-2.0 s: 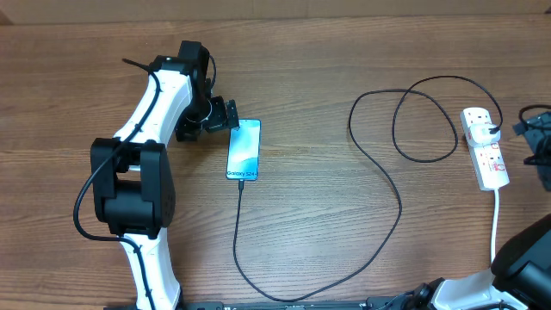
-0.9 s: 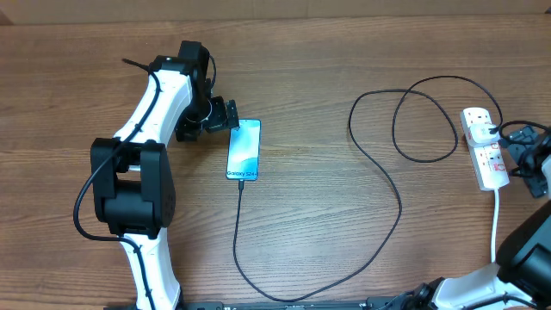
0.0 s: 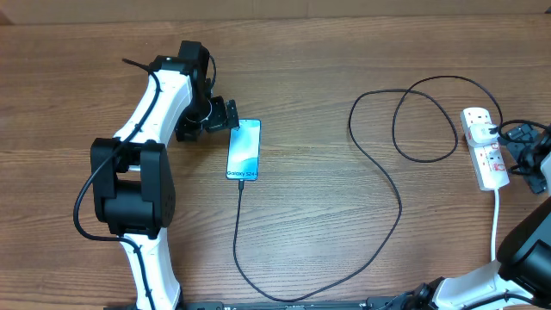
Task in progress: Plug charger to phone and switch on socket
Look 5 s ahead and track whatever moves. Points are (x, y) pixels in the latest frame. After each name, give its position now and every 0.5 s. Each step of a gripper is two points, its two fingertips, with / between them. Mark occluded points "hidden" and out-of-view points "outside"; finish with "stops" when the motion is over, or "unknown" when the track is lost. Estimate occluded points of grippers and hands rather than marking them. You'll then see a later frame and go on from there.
robot's right gripper: (510, 143)/(536, 177) (507, 144)/(533, 178) (505, 146)/(531, 180) (499, 146)/(524, 179) (498, 146)/(523, 179) (498, 146)/(522, 178) (496, 146)/(519, 179) stops

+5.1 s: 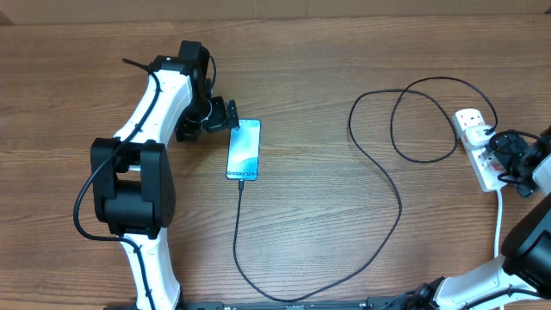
robot's right gripper: (492, 147)/(518, 178) (487, 149)/(514, 178) (491, 147)/(518, 174) (509, 124)/(535, 150) (499, 129)/(522, 154) (473, 125)/(504, 147) (471, 128)/(503, 148) (478, 134)/(493, 144) (488, 132)/(488, 132) (481, 137)/(481, 137) (477, 133)/(477, 133)

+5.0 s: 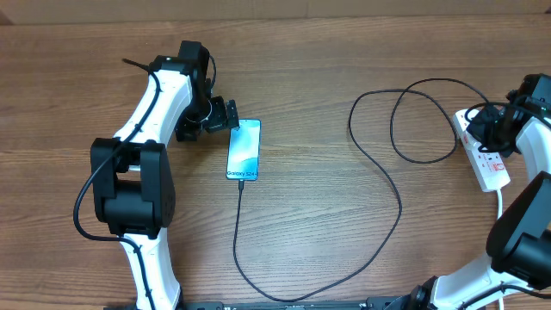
robot's right gripper: (477, 133)/(477, 133) (476, 128)/(476, 128) (480, 132)/(480, 132) (479, 138)/(479, 138) (484, 126)/(484, 126) (491, 118)/(491, 118) (485, 128)/(485, 128) (478, 134)/(478, 134) (485, 126)/(485, 126) (483, 138)/(483, 138) (480, 140)/(480, 140)

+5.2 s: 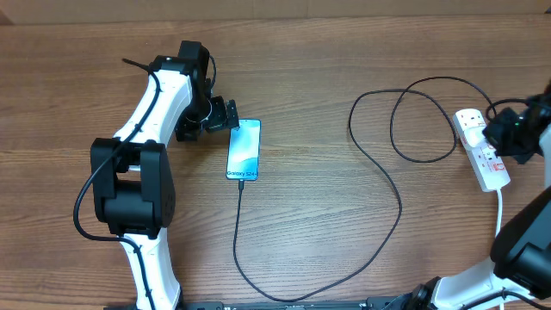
robot's right gripper: (490, 140)/(490, 140) (537, 159)/(539, 163) (542, 151)/(546, 158) (523, 136)/(541, 162) (517, 136)/(542, 166) (505, 136)/(532, 163) (507, 128)/(539, 153) (489, 138)/(527, 145) (492, 142)/(533, 149) stops

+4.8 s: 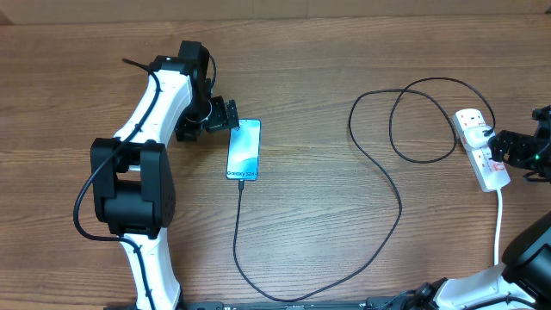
robot's left gripper: (198, 138)/(234, 128) (195, 130)/(233, 119) (162, 91)/(211, 80) (153, 115)/(204, 103) (170, 116)/(215, 107) (185, 140)/(224, 132) (189, 162)/(225, 155) (184, 177)/(221, 170) (180, 191)/(216, 184) (172, 202)/(209, 193) (149, 191)/(189, 182)

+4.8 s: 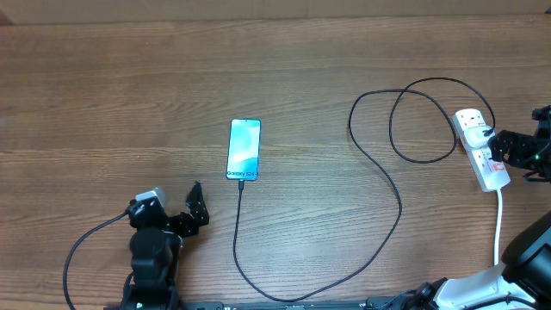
robot's left gripper: (157, 198)/(194, 187) (141, 185)/(187, 180) stops
robot's right gripper: (493, 142)/(533, 149) (493, 142)/(533, 149) (492, 142)/(533, 149) (492, 142)/(533, 149) (492, 142)/(533, 149) (506, 138)/(549, 146) (519, 106)/outside (418, 89)/(475, 59) (418, 98)/(477, 69) (384, 154)/(427, 130) (375, 160)/(418, 138)

